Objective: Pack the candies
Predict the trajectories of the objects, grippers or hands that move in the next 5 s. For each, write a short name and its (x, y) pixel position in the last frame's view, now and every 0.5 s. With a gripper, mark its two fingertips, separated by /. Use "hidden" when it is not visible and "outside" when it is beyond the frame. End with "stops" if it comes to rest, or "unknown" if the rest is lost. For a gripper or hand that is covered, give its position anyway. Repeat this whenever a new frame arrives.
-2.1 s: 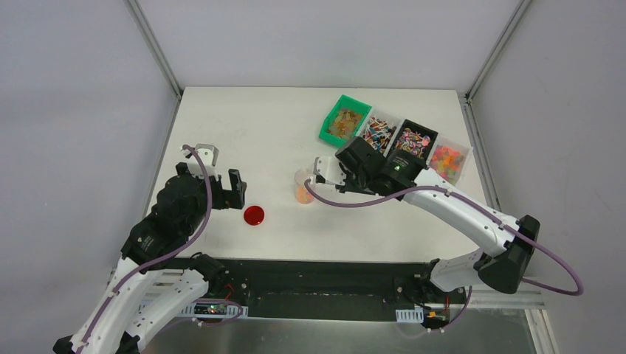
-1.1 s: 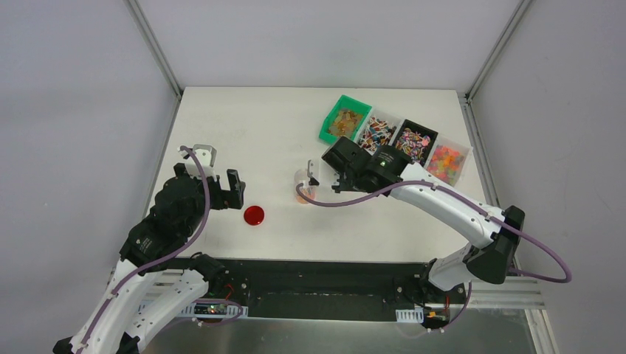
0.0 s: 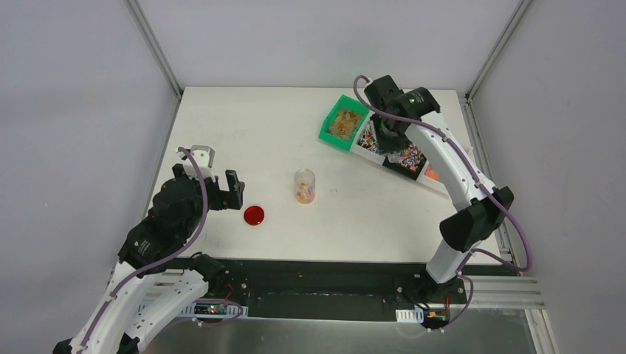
clear plastic scoop: (393, 149) (386, 147) (381, 145) (379, 144) (378, 143) (377, 143) (377, 143) (379, 143) (380, 143) (384, 142) (386, 138)
robot's right gripper: (387, 154)/(394, 152) (376, 160)/(383, 161) (374, 161)/(380, 163) (372, 160)/(379, 161) (371, 154)/(378, 155) (371, 159)/(377, 160) (372, 160)/(377, 161) (373, 162)/(378, 163) (375, 163)/(380, 164) (377, 163)/(383, 164) (382, 156)/(388, 156)

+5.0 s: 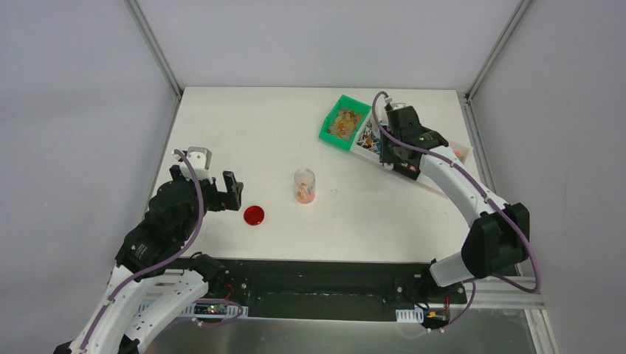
clear plastic scoop: (387, 139) (365, 132) (341, 160) (329, 176) (327, 178) (327, 177) (325, 177) (324, 177) (324, 177) (323, 178) (320, 181)
robot's left gripper: (209, 178)/(241, 183) (209, 178)/(241, 183) (209, 178)/(241, 183) (208, 178)/(240, 182) (208, 178)/(240, 182) (207, 178)/(240, 182) (207, 178)/(239, 182) (207, 178)/(239, 182) (207, 178)/(239, 182) (212, 178)/(243, 184) (243, 163)/(270, 170)
robot's right gripper: (382, 156)/(388, 156) (376, 159)/(382, 156) (369, 180)/(373, 175) (364, 195)/(366, 188) (366, 187)/(367, 180) (367, 182)/(368, 175) (366, 179)/(366, 172) (364, 174)/(364, 168) (365, 173)/(364, 166) (365, 179)/(365, 172) (353, 201)/(356, 194)

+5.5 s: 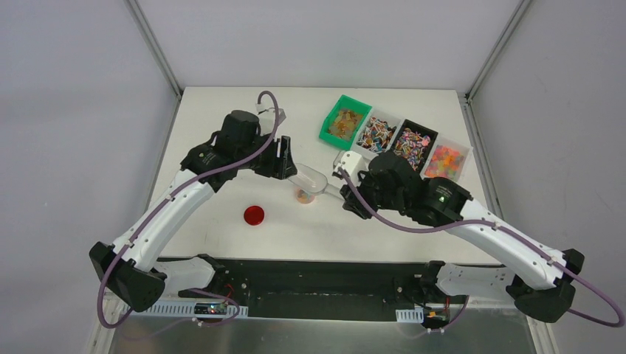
clear plastic scoop: (318, 184) (320, 187) (342, 167) hidden hidden hidden (374, 139) stops
robot's left gripper: (282, 166)/(296, 169) (282, 174)/(295, 177) (250, 159)/(278, 166) (238, 174)/(267, 182) (240, 177)/(268, 186) stops
robot's right gripper: (344, 206)/(347, 200) (341, 199)/(345, 193) (355, 179)/(361, 176) (368, 156)/(375, 155) (372, 149)/(378, 150) (373, 147)/(379, 149) (367, 145)/(373, 146) (365, 146)/(371, 148) (365, 150)/(371, 152) (366, 155)/(372, 157) (367, 157)/(373, 158)

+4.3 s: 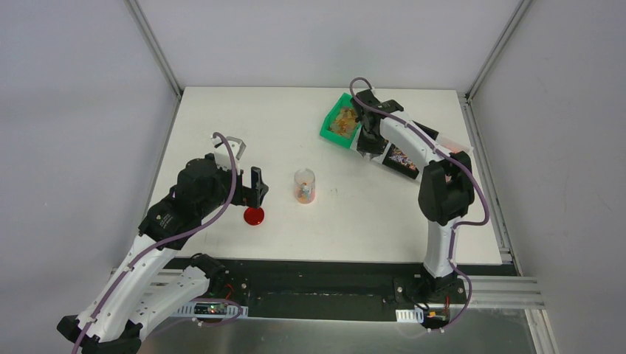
clear plastic scoop: (371, 139) (373, 140) (378, 140) (380, 138) (383, 136) (386, 128) (357, 142) (337, 164) (332, 174) stops
robot's left gripper: (239, 177)/(267, 187) (239, 178)/(268, 188) (239, 178)/(268, 188) (239, 178)/(267, 188) (239, 178)/(267, 188) (234, 176)/(263, 185) (221, 174)/(252, 181) (217, 174)/(249, 180) stops
robot's right gripper: (366, 154)/(372, 155) (366, 156)/(372, 158) (371, 159)/(377, 160) (375, 162)/(381, 163) (378, 163)/(384, 163) (384, 151)/(390, 152) (373, 168)/(378, 164) (365, 182)/(368, 176) stops

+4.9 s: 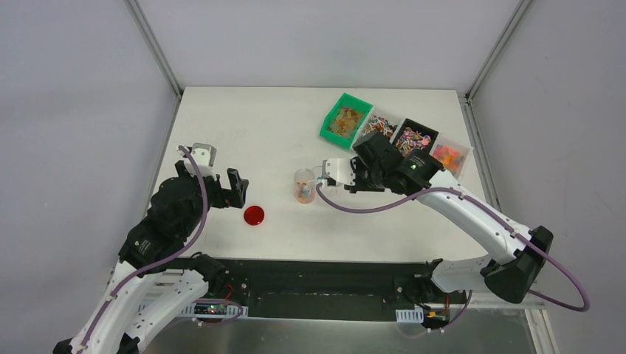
clear plastic scoop: (330, 176) (330, 175) (328, 174) hidden hidden (384, 180) (383, 195) (381, 201) (379, 206) stops
robot's left gripper: (215, 174)/(247, 180) (215, 174)/(246, 180) (215, 174)/(246, 180) (215, 174)/(246, 180) (215, 174)/(246, 180) (219, 174)/(250, 180) (236, 186)/(264, 188) (238, 210)/(262, 206) (238, 212)/(260, 207) (241, 216)/(259, 211) (249, 218)/(253, 217)
robot's right gripper: (365, 181)/(366, 174) (366, 177)/(366, 170) (364, 174)/(364, 167) (364, 171)/(364, 163) (373, 168)/(377, 161) (382, 192)/(388, 190) (380, 215)/(387, 215) (377, 219)/(383, 219) (373, 221)/(385, 222) (364, 205)/(389, 205) (364, 200)/(389, 198)

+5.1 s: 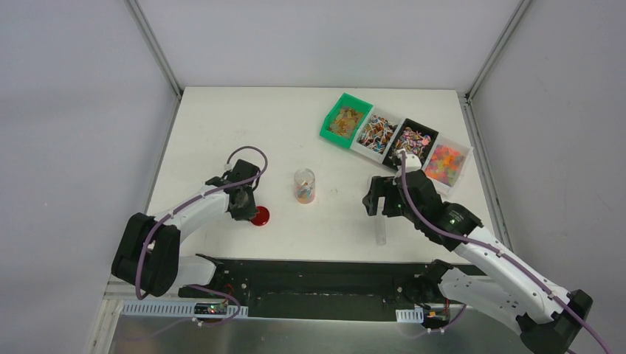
red jar lid: (259, 216) (276, 200) (291, 194) (297, 195) (296, 195) (296, 195) (295, 196) (295, 195) (304, 171) (318, 155) (318, 163)
robot's left gripper: (251, 218)/(252, 218) (267, 203)/(267, 203) (292, 192)/(292, 192) (294, 197)/(294, 197) (293, 197)/(293, 197) (293, 197)/(293, 197) (293, 198)/(293, 198) (292, 199)/(293, 195) (265, 189)/(281, 185) (225, 200)/(252, 202) (201, 206)/(229, 208)
robot's right gripper: (364, 200)/(388, 198) (343, 201)/(362, 193) (325, 212)/(332, 182) (306, 214)/(310, 177) (299, 212)/(303, 178) (298, 212)/(300, 180) (295, 214)/(298, 182) (294, 209)/(296, 185) (299, 183)/(307, 162) (318, 159)/(331, 144) (312, 165)/(325, 153)

